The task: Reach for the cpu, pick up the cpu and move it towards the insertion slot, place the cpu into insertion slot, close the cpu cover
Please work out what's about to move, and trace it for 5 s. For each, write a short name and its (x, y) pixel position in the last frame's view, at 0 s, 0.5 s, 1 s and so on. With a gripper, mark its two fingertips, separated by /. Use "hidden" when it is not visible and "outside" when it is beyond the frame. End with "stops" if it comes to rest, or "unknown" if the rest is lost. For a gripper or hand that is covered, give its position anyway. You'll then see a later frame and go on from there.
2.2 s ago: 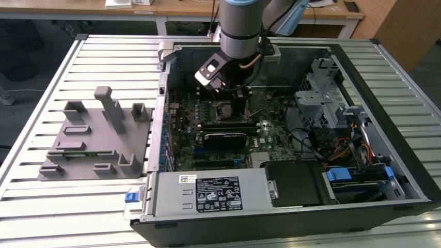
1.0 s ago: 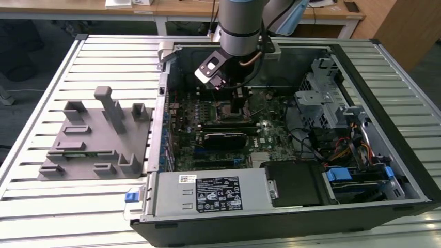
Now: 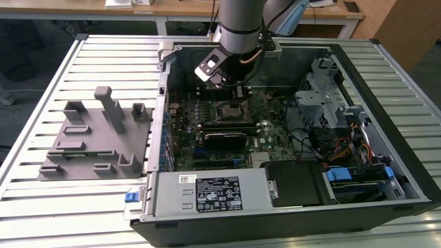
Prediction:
gripper: (234, 108)/(233, 102) (234, 105)/(233, 104) (234, 102)/(234, 102) (234, 101)/(234, 101) (234, 99)/(234, 99) (235, 97)/(235, 96) (235, 94)/(235, 94) (235, 95)/(235, 95) (236, 99)/(236, 99) (243, 100)/(243, 99) (251, 99)/(251, 99)

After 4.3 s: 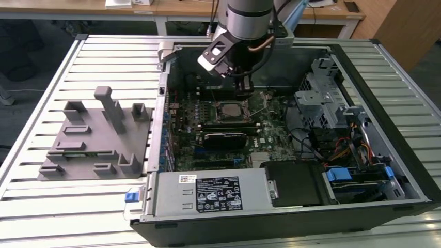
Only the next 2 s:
gripper: (239, 100)/(239, 99) (248, 99)/(248, 99) (253, 99)/(253, 99) (254, 98)/(254, 98) (259, 97)/(258, 97)

